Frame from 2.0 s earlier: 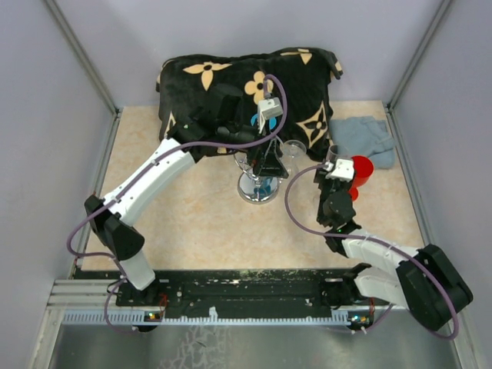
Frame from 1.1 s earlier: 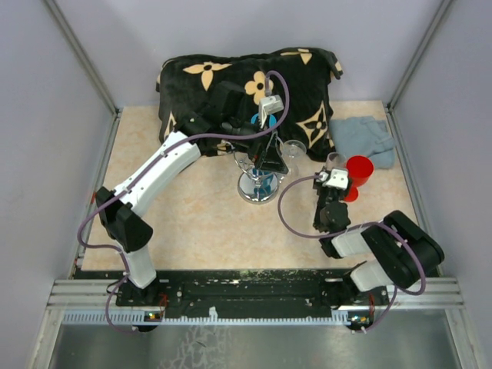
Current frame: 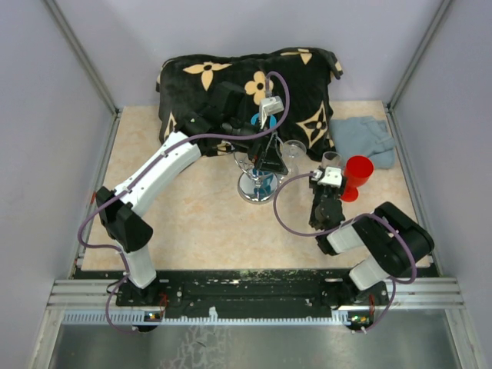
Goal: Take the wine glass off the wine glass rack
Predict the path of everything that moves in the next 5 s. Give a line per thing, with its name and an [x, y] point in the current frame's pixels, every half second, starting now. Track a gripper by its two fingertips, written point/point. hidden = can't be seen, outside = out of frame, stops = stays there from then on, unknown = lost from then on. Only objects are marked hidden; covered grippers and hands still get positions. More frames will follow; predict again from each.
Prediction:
clear wine glass: [327, 176] [327, 176] [326, 176] [325, 175] [325, 175] [329, 172] [335, 165] [337, 148] [343, 110] [333, 89] [340, 67]
robot's left gripper: [282, 157]/[288, 172] [282, 157]/[288, 172] [282, 157]/[288, 172] [282, 158]/[288, 172] [282, 158]/[288, 172] [282, 158]/[288, 173] [284, 158]/[290, 171] [286, 145]/[292, 159] [287, 123]/[294, 137] [291, 119]/[296, 132] [280, 117]/[286, 126]
robot's right gripper: [322, 166]/[338, 168] [323, 166]/[339, 169] [323, 166]/[339, 169] [320, 164]/[337, 167] [321, 166]/[337, 168] [329, 156]/[345, 161] [333, 155]/[350, 159] [334, 132]/[354, 134] [337, 94]/[360, 94] [325, 72]/[346, 72] [335, 46]/[355, 49]

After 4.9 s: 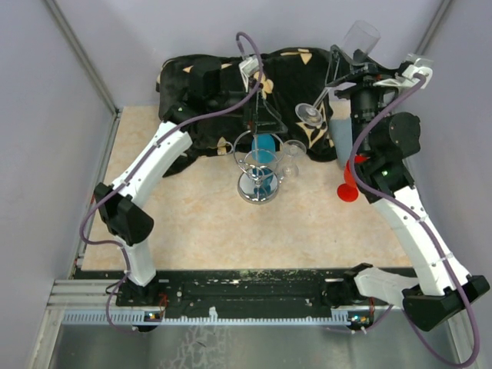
clear wine glass: [341, 67] [331, 70] [324, 71] [315, 72] [308, 74] [306, 76] [312, 80] [314, 84] [314, 87] [312, 95] [311, 104]
robot's left gripper: [281, 118]/[287, 129] [282, 116]/[288, 112] [284, 120]/[290, 109] [288, 122]/[293, 112] [291, 123]/[295, 115] [292, 117]/[292, 117] [291, 115]/[291, 115] [286, 112]/[286, 112] [282, 112]/[282, 112] [279, 112]/[279, 112] [276, 111]/[276, 111]
robot's right gripper: [338, 45]/[357, 49] [323, 52]/[344, 52] [316, 52]/[337, 50] [302, 58]/[323, 53] [296, 60]/[317, 54] [293, 63]/[314, 54] [301, 71]/[322, 63] [303, 77]/[324, 70] [299, 82]/[331, 72] [325, 87]/[360, 81] [347, 85]/[375, 80]

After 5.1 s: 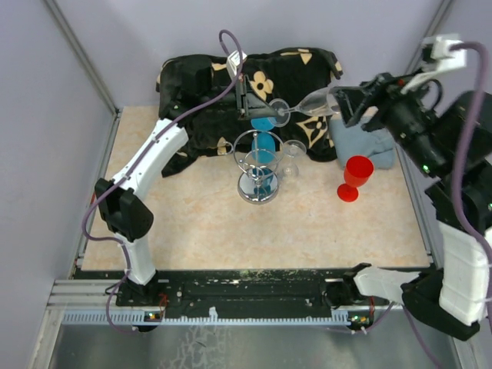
clear wine glass: [311, 105] [310, 106] [352, 100] [400, 93] [419, 128] [395, 157] [385, 176] [384, 181] stops
robot's left gripper: [276, 112]/[276, 112] [275, 113]/[275, 113] [273, 113]/[276, 111] [255, 105]/[263, 97] [248, 106]/[255, 97] [244, 111]/[249, 103] [241, 112]/[246, 104] [241, 115]/[246, 107] [241, 116]/[246, 108] [244, 115]/[249, 105] [243, 116]/[248, 104]
robot's right gripper: [334, 87]/[360, 82] [309, 104]/[329, 99] [309, 108]/[311, 107] [370, 93]/[374, 93] [415, 124]/[419, 125] [391, 152]/[394, 153] [381, 168]/[384, 169] [379, 169]/[383, 171] [379, 154]/[397, 161] [394, 133]/[415, 142] [380, 134]/[411, 147]

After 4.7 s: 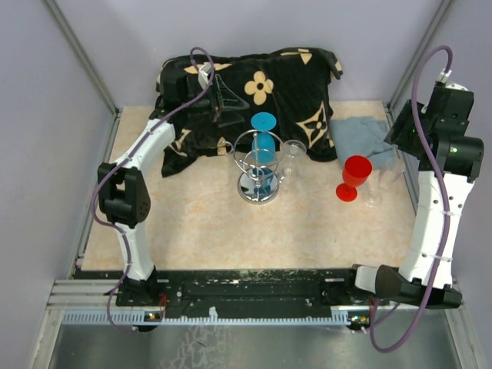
blue wine glass: [264, 141] [264, 141] [264, 141] [264, 141] [264, 141] [265, 137] [266, 133] [266, 132] [267, 126] [269, 113] [270, 100]
robot's left gripper: [243, 118]/[248, 105] [244, 117]/[248, 105] [246, 123]/[249, 112] [250, 125]/[253, 116] [254, 127]/[256, 121] [255, 124]/[255, 124] [255, 123]/[255, 123] [255, 120]/[255, 120] [255, 117]/[255, 117] [256, 111]/[256, 111] [257, 107]/[257, 107]
robot's right gripper: [392, 136]/[413, 145] [372, 133]/[402, 147] [367, 132]/[397, 145] [366, 135]/[397, 148] [366, 137]/[397, 150] [366, 137]/[396, 150] [364, 141]/[395, 154] [364, 142]/[395, 155] stops

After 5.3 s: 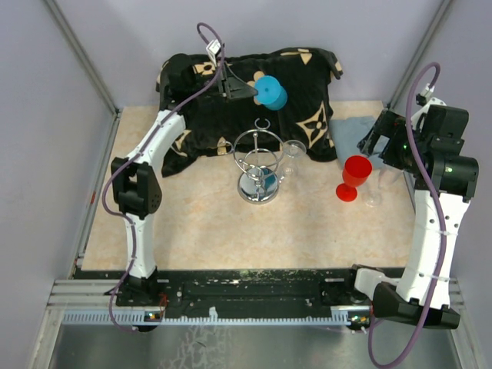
blue wine glass: [271, 93] [277, 74] [295, 90] [300, 152] [307, 173] [312, 176] [317, 181] [341, 138] [411, 148] [416, 167] [393, 187]
robot's left gripper: [258, 93]/[258, 93] [258, 92]/[258, 92] [266, 128]/[266, 128] [267, 182]/[267, 182] [272, 195]/[272, 195] [277, 195]/[277, 195] [280, 193]/[278, 197] [281, 164]/[279, 188] [256, 91]/[280, 123] [244, 81]/[272, 111] [245, 82]/[273, 111]
robot's right gripper: [360, 144]/[391, 156] [355, 124]/[383, 135] [356, 82]/[382, 91] [346, 105]/[367, 111] [332, 143]/[350, 148] [320, 165]/[338, 169] [309, 173]/[310, 173] [340, 128]/[341, 128] [403, 129]/[403, 130] [412, 150]/[413, 151] [392, 177]/[393, 178]

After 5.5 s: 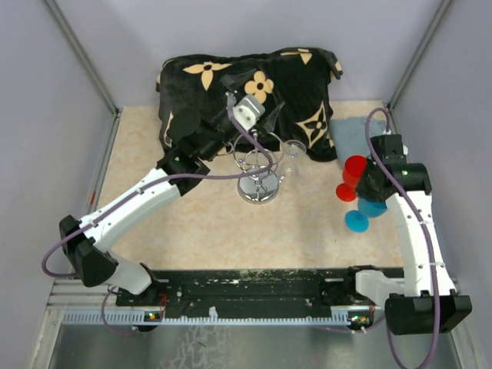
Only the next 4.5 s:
blue wine glass: [368, 209] [363, 209] [357, 207] [355, 203] stops
robot's left gripper: [256, 71]/[282, 101] [257, 79]/[281, 106] [258, 81]/[282, 107] [259, 81]/[283, 108] [260, 83]/[283, 110] [242, 70]/[267, 87] [235, 82]/[259, 92] [235, 84]/[258, 94] stops
robot's right gripper: [361, 195]/[361, 196] [354, 195]/[355, 195] [350, 195]/[351, 196] [344, 191]/[352, 195] [348, 172]/[361, 178] [332, 140]/[344, 147] [302, 147]/[310, 154] [303, 144]/[311, 151] [300, 148]/[308, 155] [303, 148]/[308, 155]

